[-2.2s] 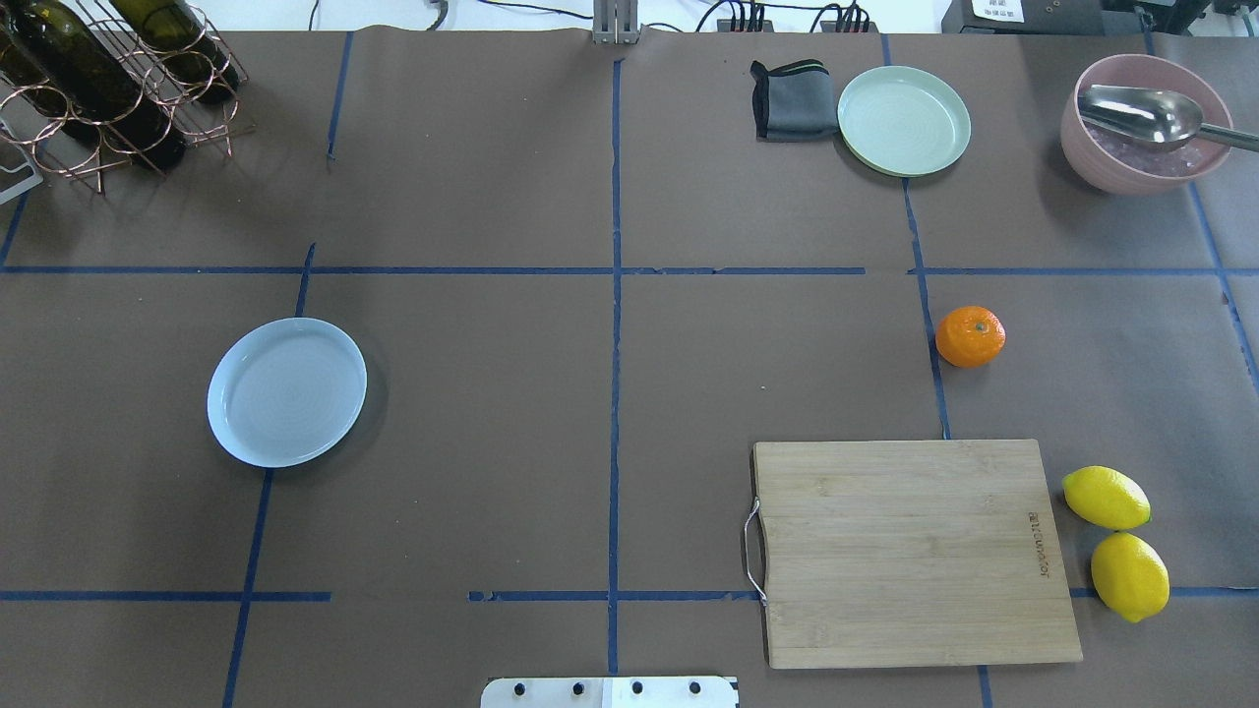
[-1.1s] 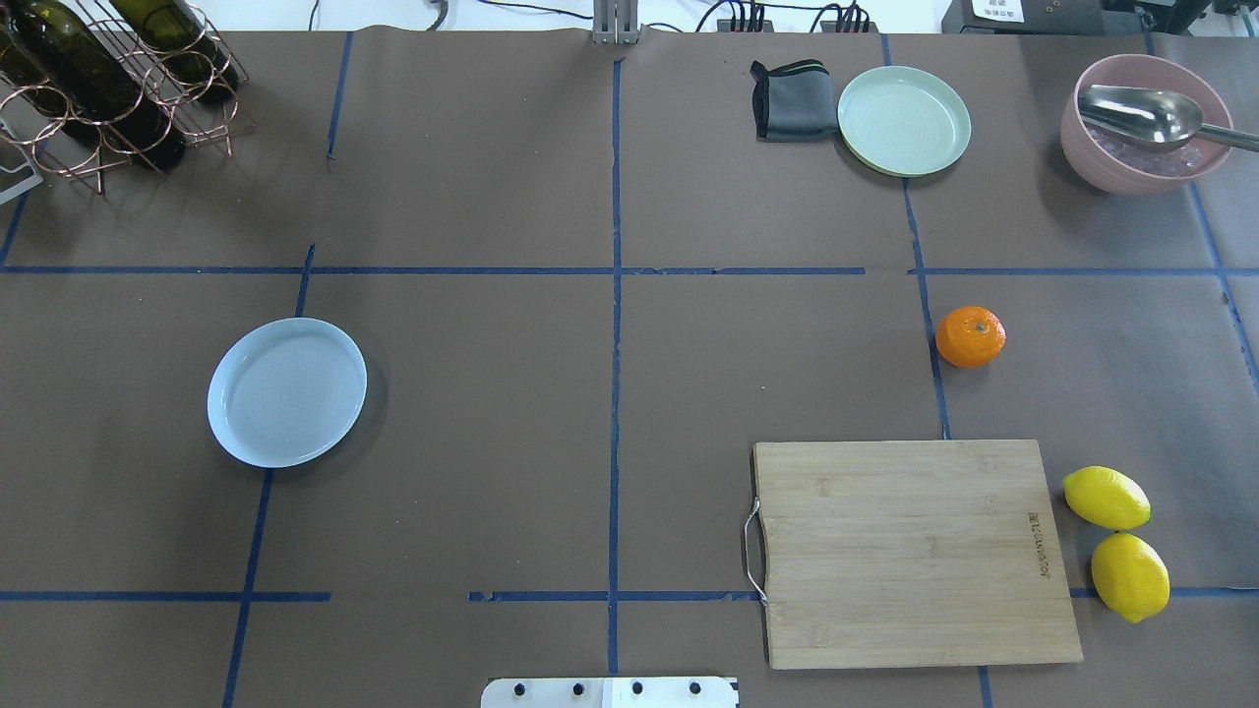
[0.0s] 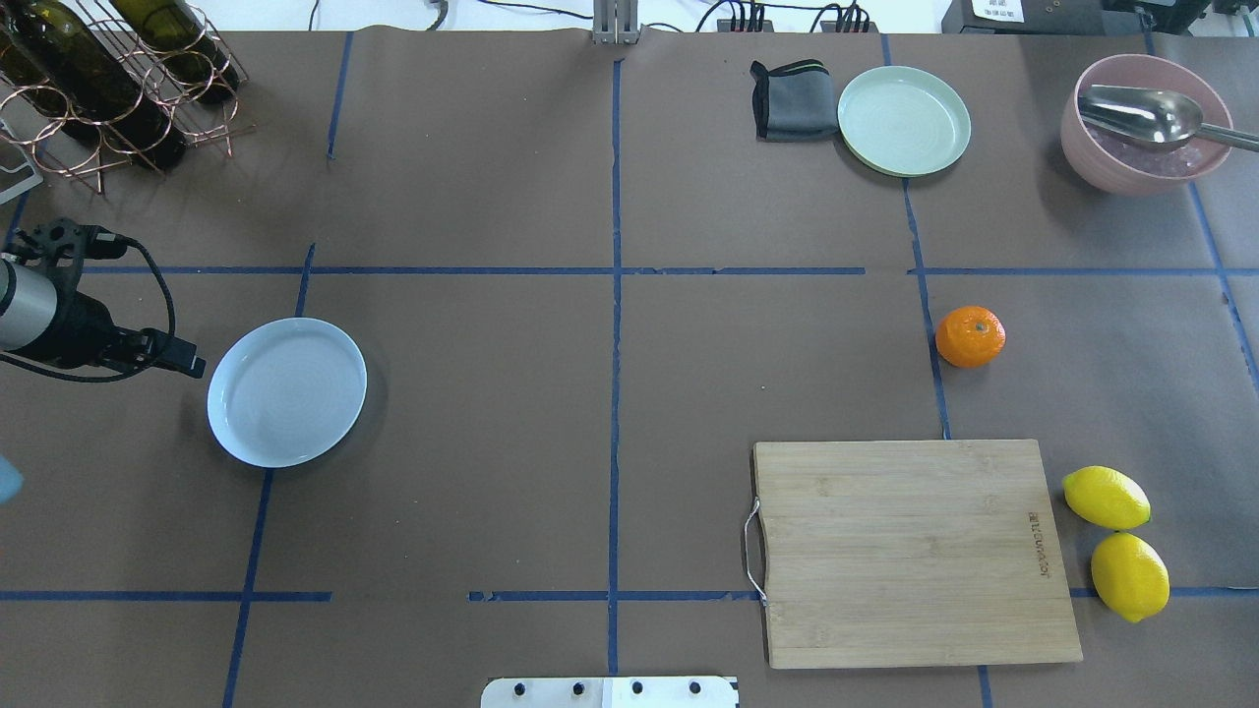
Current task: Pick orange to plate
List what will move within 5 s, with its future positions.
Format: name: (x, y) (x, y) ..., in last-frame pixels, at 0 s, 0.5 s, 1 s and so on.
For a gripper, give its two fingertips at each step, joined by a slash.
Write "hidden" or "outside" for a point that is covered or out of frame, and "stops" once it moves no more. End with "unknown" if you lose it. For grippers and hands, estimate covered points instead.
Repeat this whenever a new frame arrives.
light blue plate: (287, 391) (287, 391) (287, 391) (376, 370) (493, 342) (597, 330) (620, 356) stops
robot's left gripper: (137, 366)/(202, 371) (182, 392)/(244, 395) (205, 398)/(240, 400) (249, 388)/(251, 388) (404, 339)/(406, 338) (535, 358)/(537, 357) (549, 378)/(551, 377) (542, 383)/(569, 373) stops
robot's right gripper: outside outside outside outside outside outside outside (1187, 289)/(1257, 280) (1045, 302)/(1114, 303) (968, 314)/(1037, 315) (951, 327)/(1019, 325)

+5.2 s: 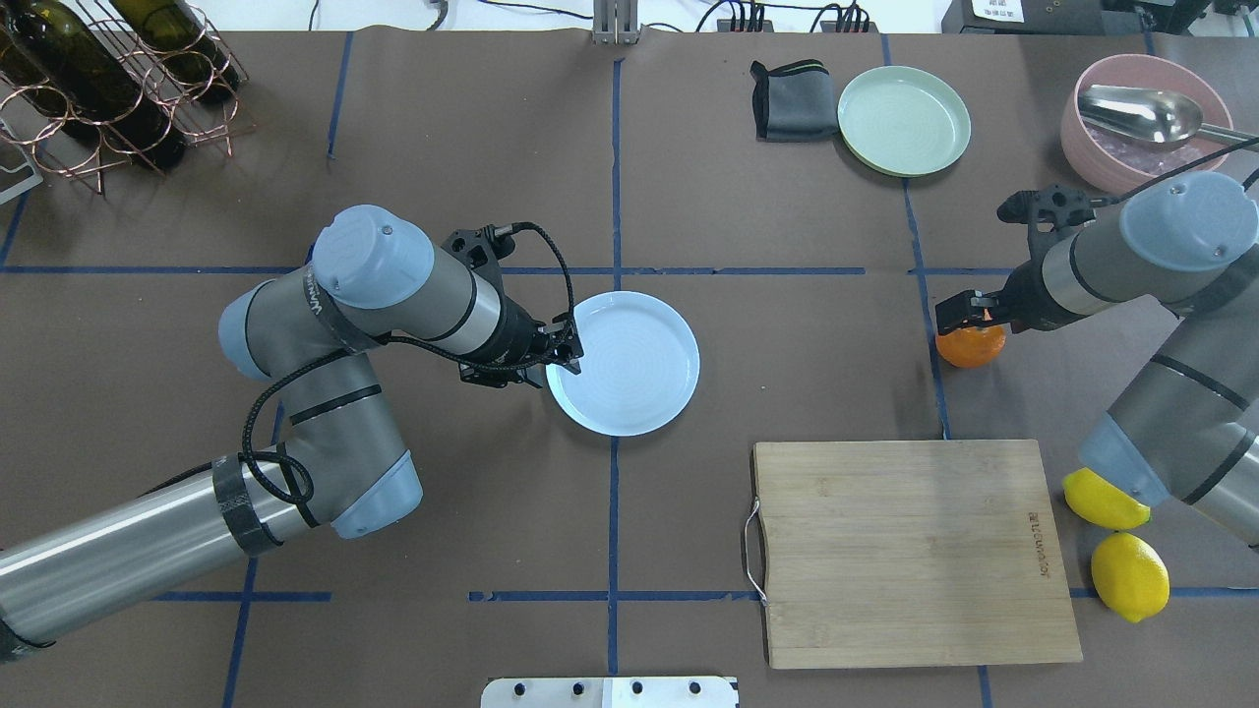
orange: (970, 336) (970, 336) (970, 337) (867, 309) (668, 307) (632, 333) (629, 344) (627, 356) stops
robot's left gripper: (540, 380)/(575, 367) (542, 378)/(576, 366) (541, 374)/(576, 360) (496, 366)/(532, 351) (430, 365)/(467, 349) (422, 366)/(460, 349) (421, 367)/(459, 351) (422, 367)/(460, 350) (423, 365)/(461, 349) (392, 350)/(430, 336) (208, 308)/(244, 309)
robot's right gripper: (943, 328)/(1011, 326) (938, 338)/(1005, 335) (937, 344)/(996, 343) (843, 311)/(896, 319) (639, 301)/(692, 321) (603, 329)/(655, 348) (602, 339)/(654, 358) (601, 354)/(652, 373) (595, 353)/(658, 375) (643, 312)/(713, 339) (888, 224)/(967, 248)

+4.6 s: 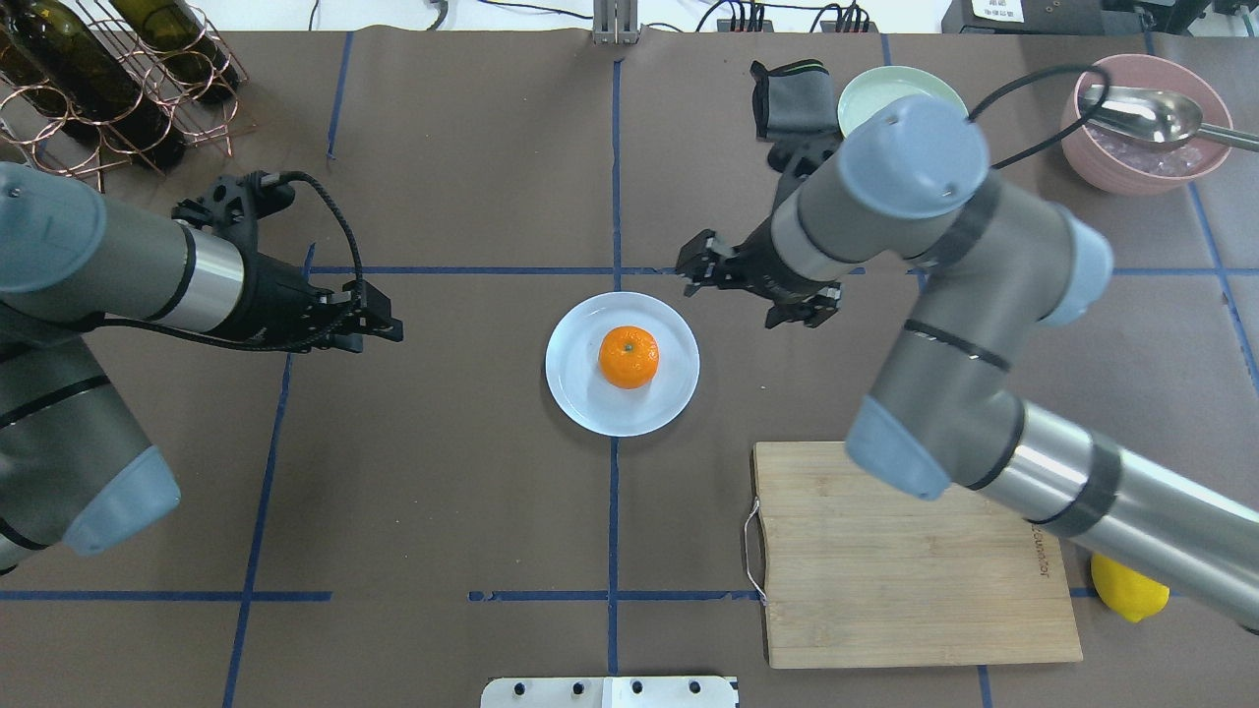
robot's left gripper: (361, 342)/(398, 332) (140, 288)/(175, 292) outside outside outside outside outside outside outside outside outside
robot's right gripper: (696, 289)/(769, 318) (965, 216)/(1044, 234) outside outside outside outside outside outside outside outside outside

